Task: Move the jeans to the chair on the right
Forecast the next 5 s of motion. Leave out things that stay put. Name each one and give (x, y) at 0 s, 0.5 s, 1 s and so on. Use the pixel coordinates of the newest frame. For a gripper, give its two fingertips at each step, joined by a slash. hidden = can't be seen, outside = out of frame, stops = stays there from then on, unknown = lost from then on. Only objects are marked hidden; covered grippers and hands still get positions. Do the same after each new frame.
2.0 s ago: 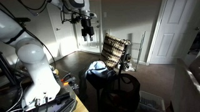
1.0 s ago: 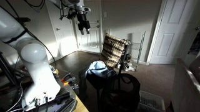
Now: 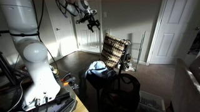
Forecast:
gripper: (99, 30)/(94, 32) (103, 36)/(97, 38) (104, 38)/(98, 39) (104, 38)/(99, 40) (105, 47)/(100, 48) (105, 51)/(100, 52) (107, 53)/(102, 54) (108, 54)/(103, 54) (107, 56)/(102, 56) (106, 59)/(101, 59) (105, 61)/(100, 60)

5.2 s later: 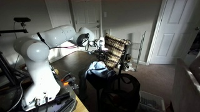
gripper: (104, 62)/(99, 62) (103, 64)/(98, 63) (101, 67)/(96, 65) (101, 67)/(96, 65) (103, 67)/(97, 66) (106, 66)/(100, 66) (106, 66)/(100, 66) (102, 67)/(96, 65) (102, 66)/(97, 64) (102, 67)/(98, 66) (101, 67)/(100, 66)

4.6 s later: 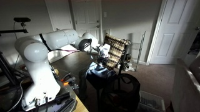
blue jeans: (95, 74) (95, 74) (96, 73) (96, 72) (96, 72) (96, 71) (95, 70) (96, 69) (96, 68) (98, 66) (98, 67)
gripper: (102, 67)/(99, 66) (101, 67)/(100, 66) (102, 64)/(101, 64) (102, 61)/(101, 61) (101, 59)/(100, 59) (100, 59)/(100, 59) (98, 57)/(97, 57) (96, 54)/(95, 54) (94, 50)/(93, 50) (98, 45)/(97, 45) (99, 46)/(98, 46)

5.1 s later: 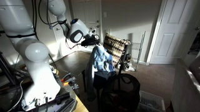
blue jeans: (98, 68) (98, 66) (99, 57) (100, 48) (100, 42) (99, 41) (99, 41) (101, 40) (104, 39) (107, 37) (113, 35)
gripper: (99, 46)/(98, 46) (98, 44)/(97, 44) (99, 29)/(98, 29) (99, 13)/(98, 13) (96, 3)/(95, 3) (95, 4)/(94, 4) (95, 4)/(94, 4) (99, 2)/(98, 2) outside outside outside

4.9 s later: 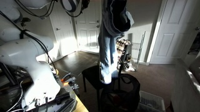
blue jeans: (113, 34) (115, 37) (116, 38) (117, 38) (121, 36) (122, 36) (127, 33) (138, 33) (145, 41) (141, 44) (137, 45)

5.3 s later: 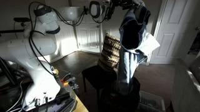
blue jeans: (133, 46) (129, 52) (129, 57) (128, 62) (128, 68) (129, 70) (129, 68) (128, 69) (122, 71) (120, 75) (118, 80)
gripper: (138, 5)/(138, 4) (133, 14)/(133, 13) (131, 16)/(131, 15) (130, 26)/(130, 25) (133, 37)/(133, 36) (135, 40)/(135, 39) (133, 37)/(133, 37) (132, 38)/(133, 38) (125, 46)/(125, 45) (121, 53)/(121, 53) (119, 59)/(119, 59)

